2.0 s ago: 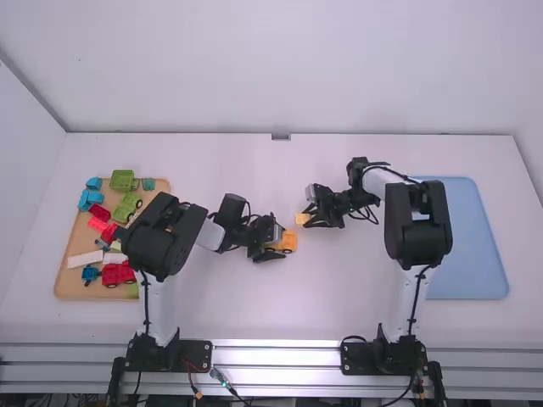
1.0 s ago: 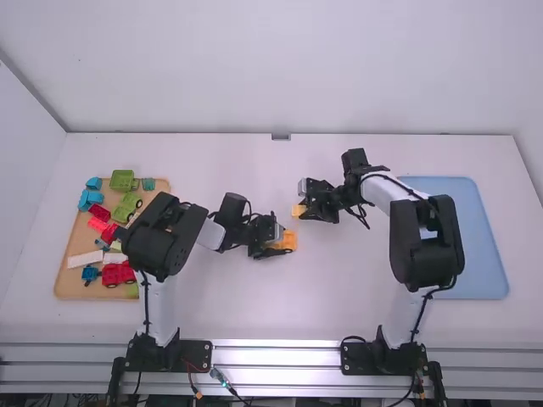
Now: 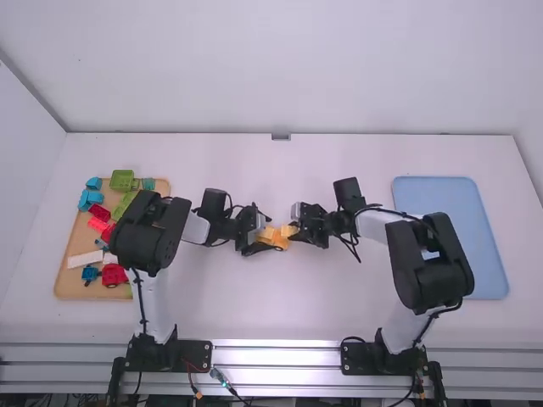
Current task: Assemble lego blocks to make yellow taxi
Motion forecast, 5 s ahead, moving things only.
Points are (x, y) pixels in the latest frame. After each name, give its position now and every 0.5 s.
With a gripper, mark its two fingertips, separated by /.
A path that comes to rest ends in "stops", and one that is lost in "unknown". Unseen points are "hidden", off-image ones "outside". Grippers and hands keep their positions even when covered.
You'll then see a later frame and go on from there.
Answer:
yellow wheeled car base: (272, 238) (275, 239) (278, 243) (280, 244) (281, 242) (285, 241) (290, 241) (286, 238) stops
robot's left gripper: (273, 221)/(274, 247) (273, 226)/(274, 250) (275, 231)/(275, 249) (277, 229)/(275, 256) (277, 234)/(275, 252) (281, 229)/(282, 247) (278, 226)/(282, 243) (277, 226)/(282, 243) (280, 229)/(282, 246) (280, 226)/(283, 243) (281, 225)/(285, 242)

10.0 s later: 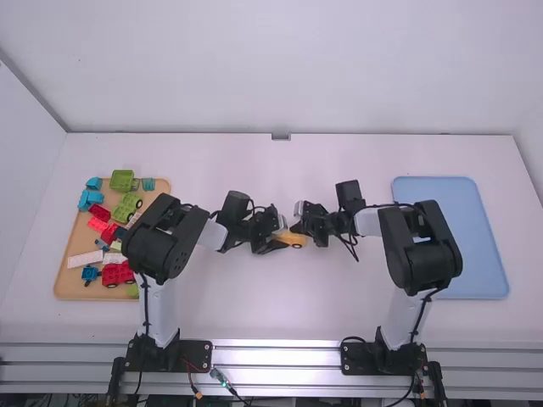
robot's left gripper: (284, 226)/(287, 244) (283, 225)/(287, 242) (282, 223)/(288, 246) (272, 217)/(281, 244) (215, 199)/(236, 219) (129, 230)/(166, 227) (125, 244)/(148, 240) (132, 245)/(149, 243) (136, 246)/(149, 244) (137, 245)/(147, 244) (182, 209)/(190, 213)
robot's right gripper: (291, 232)/(291, 232) (293, 215)/(293, 215) (305, 213)/(314, 184) (306, 204)/(319, 176) (308, 191)/(325, 164) (309, 178)/(327, 152) (306, 177)/(323, 150) (302, 178)/(320, 151) stops

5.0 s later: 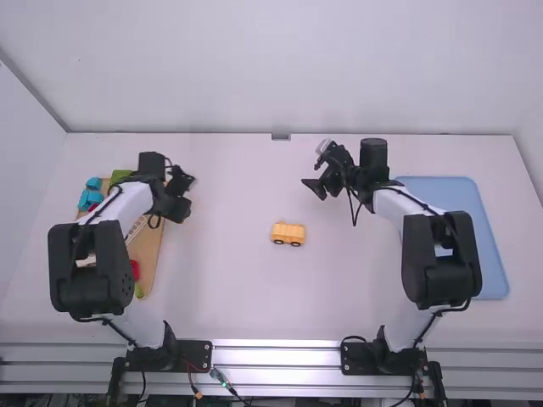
yellow curved roof brick: hidden (249, 225) (249, 226) (250, 228) (250, 228) (249, 227) (249, 227) (249, 227) (249, 228) (257, 226) (266, 224)
robot's left gripper: (182, 209)/(190, 213) (244, 213)/(245, 222) (248, 227)/(247, 236) (250, 217)/(249, 245) (256, 213)/(252, 243) (249, 215)/(248, 240) (249, 219)/(248, 239) (248, 223)/(247, 233) (248, 224)/(248, 233) (246, 219)/(246, 228) (263, 220)/(262, 229)
robot's right gripper: (303, 180)/(321, 154) (308, 182)/(326, 157) (312, 185)/(331, 162) (312, 187)/(331, 163) (312, 189)/(331, 165) (311, 190)/(329, 166) (306, 192)/(324, 168) (307, 192)/(324, 168) (305, 193)/(321, 168) (303, 205)/(317, 180) (294, 224)/(303, 194)

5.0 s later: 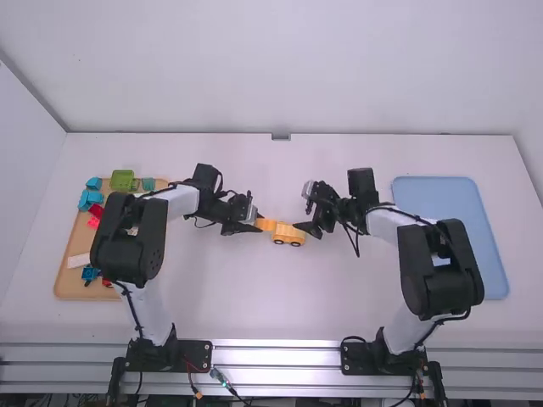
yellow curved roof brick: (266, 224) (279, 222) (283, 220) (284, 225) (286, 226) (286, 229) (288, 232) stops
robot's left gripper: (263, 220)/(262, 229) (277, 218)/(275, 227) (280, 215)/(279, 225) (283, 220)/(282, 230) (284, 222)/(284, 231) (283, 225)/(283, 234) (284, 226)/(284, 235) (287, 232)/(287, 241) (288, 228)/(288, 238) stops
robot's right gripper: (294, 224)/(303, 194) (292, 244)/(296, 215) (288, 247)/(293, 218) (288, 244)/(292, 223) (289, 242)/(291, 226) stops

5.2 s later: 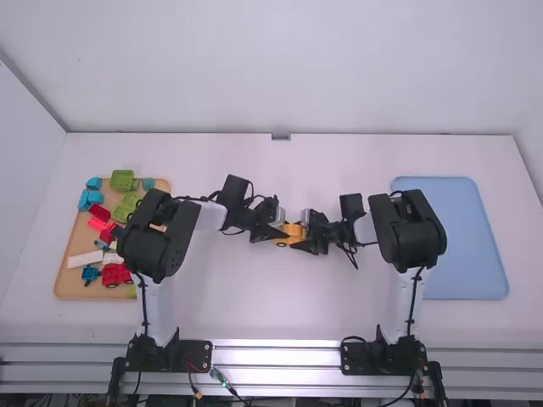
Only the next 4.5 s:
yellow wheeled car base: (291, 237) (294, 235) (294, 234) (294, 234) (292, 235) (290, 236) (288, 238) (288, 237) (294, 226) (343, 189)
small yellow brick: (294, 234) (297, 232) (297, 231) (297, 231) (296, 232) (294, 233) (292, 234) (291, 234) (297, 222) (345, 186)
yellow curved roof brick: (292, 230) (294, 228) (294, 228) (294, 228) (293, 229) (291, 230) (289, 231) (288, 231) (294, 219) (344, 182)
robot's left gripper: (290, 227)/(289, 236) (292, 226)/(292, 234) (292, 225)/(292, 234) (293, 224)/(292, 233) (292, 224)/(292, 235) (293, 229)/(293, 240) (290, 230)/(290, 240) (287, 224)/(287, 236) (253, 183)/(259, 215) (198, 168)/(227, 178)
robot's right gripper: (291, 244)/(292, 228) (293, 243)/(295, 226) (293, 242)/(295, 225) (293, 242)/(295, 225) (293, 242)/(294, 225) (290, 244)/(291, 228) (289, 246)/(289, 229) (289, 245)/(290, 228) (289, 240)/(291, 224) (330, 195)/(339, 182)

